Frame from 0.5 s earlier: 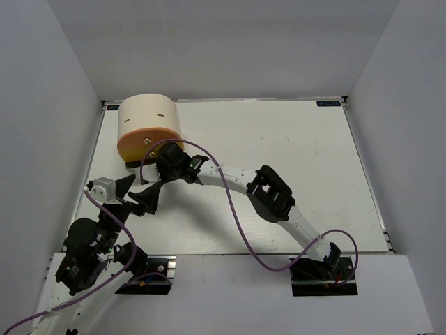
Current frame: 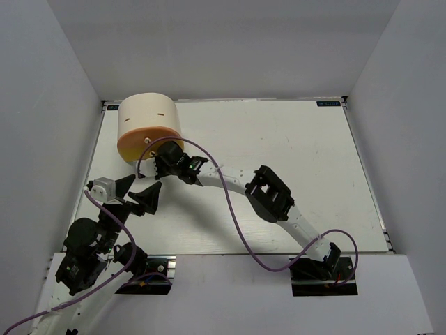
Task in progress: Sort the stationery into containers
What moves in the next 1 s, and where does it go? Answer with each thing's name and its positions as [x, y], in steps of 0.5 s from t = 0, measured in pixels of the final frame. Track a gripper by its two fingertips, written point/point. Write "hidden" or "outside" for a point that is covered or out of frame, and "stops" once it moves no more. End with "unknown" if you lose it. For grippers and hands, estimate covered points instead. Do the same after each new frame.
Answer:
robot's right gripper: [161, 160]/[161, 160] [173, 183]/[173, 180] [222, 158]/[232, 138]

